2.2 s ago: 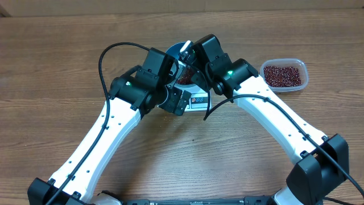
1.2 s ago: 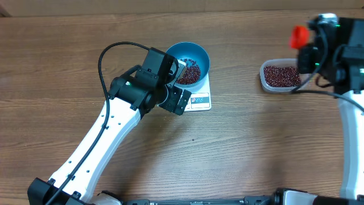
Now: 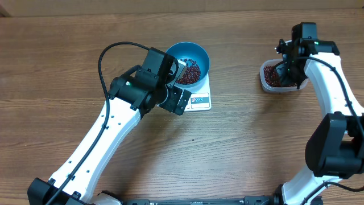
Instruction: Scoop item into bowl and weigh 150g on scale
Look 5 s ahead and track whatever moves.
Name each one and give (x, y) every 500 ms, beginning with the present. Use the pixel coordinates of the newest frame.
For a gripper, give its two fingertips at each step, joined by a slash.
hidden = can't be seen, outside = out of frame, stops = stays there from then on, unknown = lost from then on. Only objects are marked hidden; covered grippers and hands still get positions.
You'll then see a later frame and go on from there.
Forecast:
red measuring scoop: hidden hidden (282, 77) (281, 77) (281, 77) (284, 78) (290, 74) (288, 69) (253, 62) (217, 55) (205, 58)
robot's right gripper: (285, 79)/(286, 79) (277, 80)/(277, 80) (281, 82)/(281, 82) (284, 81)/(285, 81) (284, 82)/(284, 82) (293, 84)/(293, 84) (300, 81)/(300, 81) (305, 77)/(305, 77) (291, 64)/(291, 64) (235, 61)/(235, 61) (211, 60)/(211, 60)

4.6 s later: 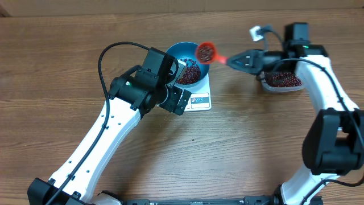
red measuring scoop: (210, 54) (203, 58) (196, 63) (195, 61) (194, 58) (190, 59) (189, 61) (190, 61) (192, 59) (229, 40) (287, 46)
robot's right gripper: (226, 62)/(226, 62) (209, 61)/(209, 61) (203, 69)/(203, 69) (205, 65)/(205, 65) (202, 65)/(202, 65) (198, 68)/(198, 68) (200, 68)/(200, 68) (200, 70)/(200, 70) (202, 67)/(202, 67) (237, 49)/(237, 49) (299, 58)/(299, 58)

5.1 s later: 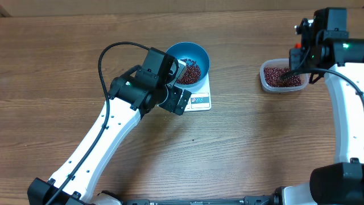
red measuring scoop: (299, 47) hidden hidden hidden (279, 77) (280, 77) (279, 77) (283, 77) (287, 73) (266, 66) (238, 55)
robot's right gripper: (300, 63)/(300, 63) (294, 76)/(294, 76) (286, 83)/(286, 83) (276, 83)/(276, 83) (282, 81)/(282, 81) (283, 82)/(283, 82) (282, 82)/(282, 82) (292, 82)/(292, 82) (298, 81)/(298, 81) (299, 76)/(299, 76) (254, 63)/(254, 63)

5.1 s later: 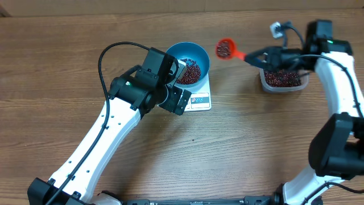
red measuring scoop: (229, 50) (213, 51) (198, 51) (195, 55) (195, 58) (195, 57) (193, 57) (194, 57) (192, 59) (192, 62) (204, 55)
robot's right gripper: (245, 58)/(245, 58) (210, 67)/(210, 67) (206, 58)/(206, 58) (206, 63)/(206, 63) stops

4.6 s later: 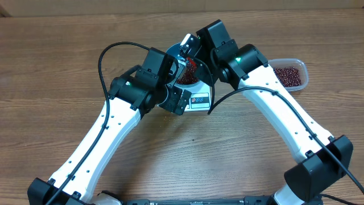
red measuring scoop: (192, 62) (207, 53) (222, 44) (255, 37) hidden hidden hidden hidden hidden (278, 77) (283, 76)
robot's right gripper: (203, 65)/(203, 65) (204, 64)/(204, 64) (207, 62)/(207, 61) (264, 43)/(264, 43) (303, 57)/(303, 57) (296, 72)/(296, 72) (284, 79)/(284, 79) (275, 80)/(275, 80) (273, 82)/(273, 82) (282, 81)/(282, 81) (288, 81)/(288, 81)

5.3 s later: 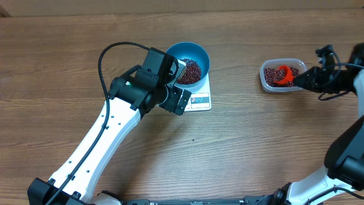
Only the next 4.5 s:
red measuring scoop: (286, 76) (260, 66) (235, 57) (209, 48) (194, 58) (197, 57) (196, 57) (194, 59) (195, 57) (195, 60)
robot's right gripper: (295, 81)/(295, 81) (307, 80)/(307, 80) (278, 67)/(278, 67) (225, 54)/(225, 54) (206, 63)/(206, 63) (208, 62)/(208, 62) (208, 63)/(208, 63) stops

